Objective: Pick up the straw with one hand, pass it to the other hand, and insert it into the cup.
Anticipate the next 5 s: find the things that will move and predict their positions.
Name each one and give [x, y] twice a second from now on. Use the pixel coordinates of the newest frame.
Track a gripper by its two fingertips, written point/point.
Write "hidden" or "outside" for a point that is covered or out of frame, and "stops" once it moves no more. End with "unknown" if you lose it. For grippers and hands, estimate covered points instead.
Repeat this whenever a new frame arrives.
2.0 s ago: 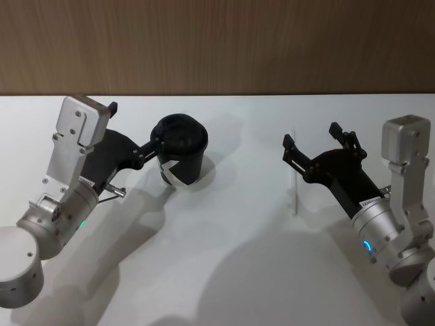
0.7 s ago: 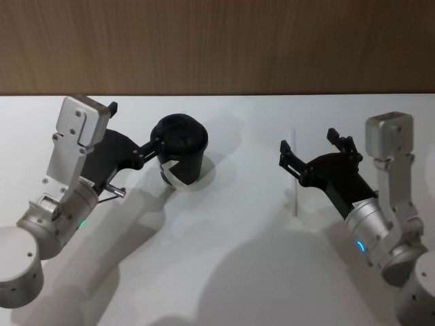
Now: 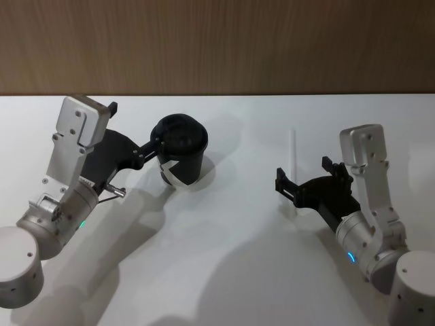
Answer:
white plastic straw: [294, 171] [294, 171] [294, 171] [296, 170] [285, 165] [283, 155] [276, 120] [259, 66] [234, 42] [205, 37] [186, 37]
robot's right gripper: [281, 171]/[325, 159] [282, 186]/[324, 174] [284, 193]/[324, 180] [294, 192]/[317, 185] [301, 194]/[306, 193] [301, 189]/[302, 189] [299, 155]/[301, 155] [286, 110]/[288, 110] [257, 79]/[259, 78] [228, 73]/[230, 72] [211, 73]/[213, 72]

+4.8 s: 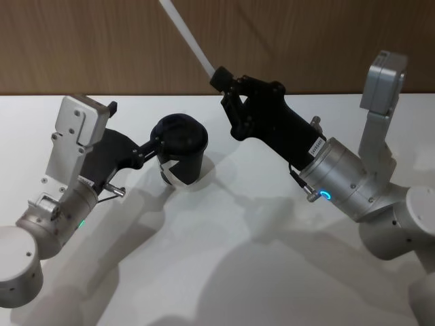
white plastic straw: [188, 37] [181, 37] [178, 36] stops
robot's left gripper: [115, 104]/[160, 127] [110, 91]/[157, 114] [111, 84]/[157, 107] [119, 76]/[160, 95] [126, 61]/[162, 77] [127, 49]/[160, 63] [127, 36]/[157, 49] [135, 27]/[162, 43] [141, 18]/[164, 36] [147, 11]/[167, 28] [159, 9]/[177, 24]
robot's right gripper: [216, 73]/[217, 72] [208, 73]/[210, 72] stops

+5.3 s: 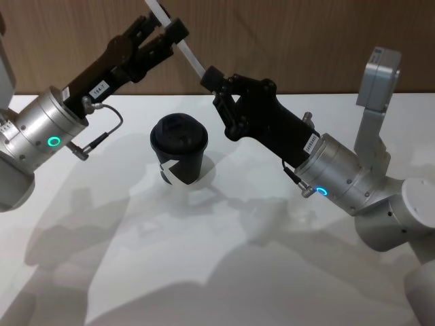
white plastic straw: [177, 36] [177, 36] [180, 37] [180, 39] [181, 41] [182, 48] [178, 56] [172, 61] [171, 62] [173, 65] [175, 70]
robot's left gripper: [165, 7]/[183, 23] [169, 5]/[182, 18] [172, 10]/[177, 14] [173, 14]/[174, 15] [172, 15]/[173, 16] [177, 22]/[178, 23] [181, 46]/[182, 47] [175, 55]/[176, 56] [174, 59]/[175, 60] [177, 64]/[178, 65] [179, 69]/[180, 69]
robot's right gripper: [206, 73]/[207, 71] [206, 73]/[207, 71] [206, 73]/[207, 71] [206, 73]/[207, 71] [196, 76]/[210, 62] [187, 85]/[217, 55] stops

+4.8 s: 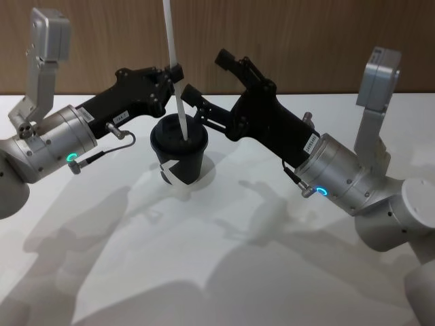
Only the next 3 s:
white plastic straw: [175, 67] [176, 75] [179, 101] [181, 117] stops
robot's left gripper: [178, 67]/[179, 68] [180, 72]/[181, 73] [179, 83]/[183, 86] [172, 87]/[191, 100] [162, 101]/[194, 124] [159, 107]/[193, 131] [153, 110]/[190, 133]
robot's right gripper: [185, 88]/[220, 53] [185, 88]/[220, 53] [185, 88]/[220, 53] [185, 88]/[220, 53] [199, 72]/[237, 41] [228, 84]/[267, 57] [226, 107]/[260, 77]

